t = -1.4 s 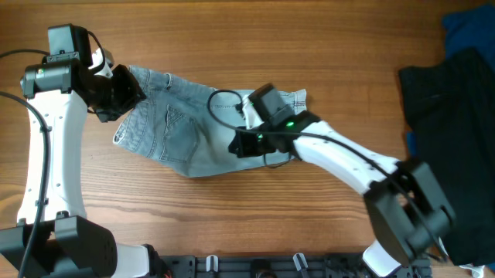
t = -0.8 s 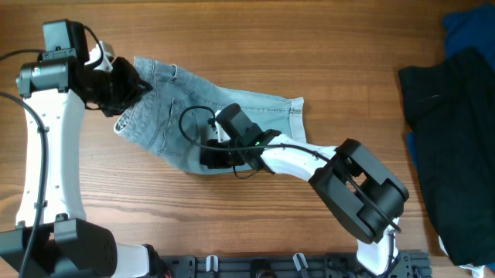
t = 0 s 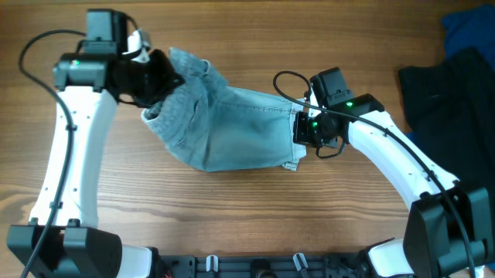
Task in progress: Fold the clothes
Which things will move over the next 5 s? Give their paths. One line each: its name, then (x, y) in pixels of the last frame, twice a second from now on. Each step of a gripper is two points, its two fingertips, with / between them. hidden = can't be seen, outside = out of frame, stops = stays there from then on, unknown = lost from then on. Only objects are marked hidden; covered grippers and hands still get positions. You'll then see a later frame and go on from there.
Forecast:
light blue denim shorts: (217, 121) (232, 123) (247, 125) (257, 130) (261, 134) (260, 132) (261, 130) (262, 130) (258, 136) (255, 139) (253, 143)
robot's left gripper: (181, 82)/(182, 81) (214, 82)/(215, 81) (238, 84)/(240, 83) (255, 92)/(261, 89) (254, 86)/(267, 79) (216, 94)/(227, 90) (214, 119)/(222, 115) (219, 137)/(225, 135) (212, 161)/(212, 161) (186, 73)/(200, 67) (204, 103)/(216, 98)
robot's right gripper: (296, 138)/(297, 138) (303, 154)/(303, 154) (302, 154)/(303, 154) (302, 154)/(303, 154) (328, 150)/(331, 151) (325, 137)/(330, 137) (296, 131)/(300, 131) (309, 118)/(312, 119) (325, 106)/(332, 107) (304, 125)/(310, 126) (280, 170)/(287, 171)

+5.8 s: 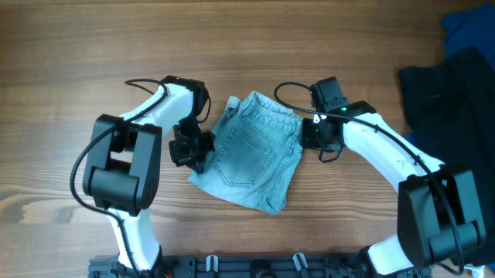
light blue denim shorts: (250, 154) (250, 154) (251, 154) (251, 154) (225, 138) (141, 118) (91, 110) (90, 111) (89, 108) (82, 112) (71, 117)
robot's left gripper: (198, 169)/(198, 169) (179, 119)/(209, 113) (204, 130)/(232, 129) (218, 141)/(235, 140) (219, 141)/(220, 141) (101, 116)/(101, 115) (28, 122)/(57, 93) (129, 74)/(129, 74) (153, 97)/(153, 97) (118, 137)/(118, 137) (120, 135)/(121, 135)
robot's right gripper: (305, 141)/(315, 143) (308, 148)/(321, 150) (309, 150)/(322, 153) (309, 152)/(323, 154) (314, 159)/(327, 161) (322, 146)/(336, 148) (323, 148)/(338, 149) (324, 149)/(338, 150) (325, 151)/(339, 153) (325, 152)/(339, 154) (320, 148)/(336, 150)

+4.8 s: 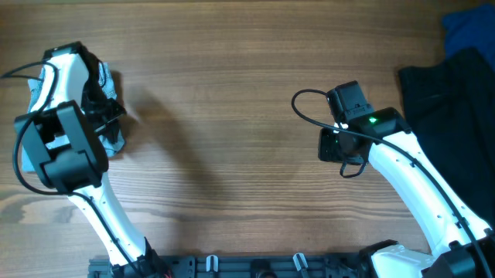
robot's left gripper: (112, 140)/(112, 140) (137, 110)/(149, 106) (151, 132)/(190, 124) (169, 126)/(211, 120) (140, 130)/(187, 124) (136, 131)/(183, 124) stops
robot's right gripper: (325, 152)/(339, 153) (302, 121)/(335, 127) (324, 119)/(362, 126) (348, 135)/(390, 142) (380, 144)/(429, 149) (377, 154)/(425, 160) (381, 162)/(429, 167) (355, 140)/(398, 135) (339, 146)/(378, 141) stops

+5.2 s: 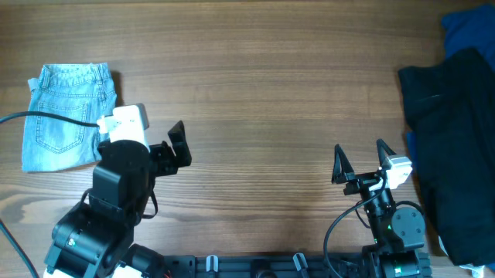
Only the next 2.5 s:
robot's left gripper: (135, 132)/(182, 124) (86, 179)/(131, 158) (106, 152)/(151, 145) (123, 149)/(165, 147) stops

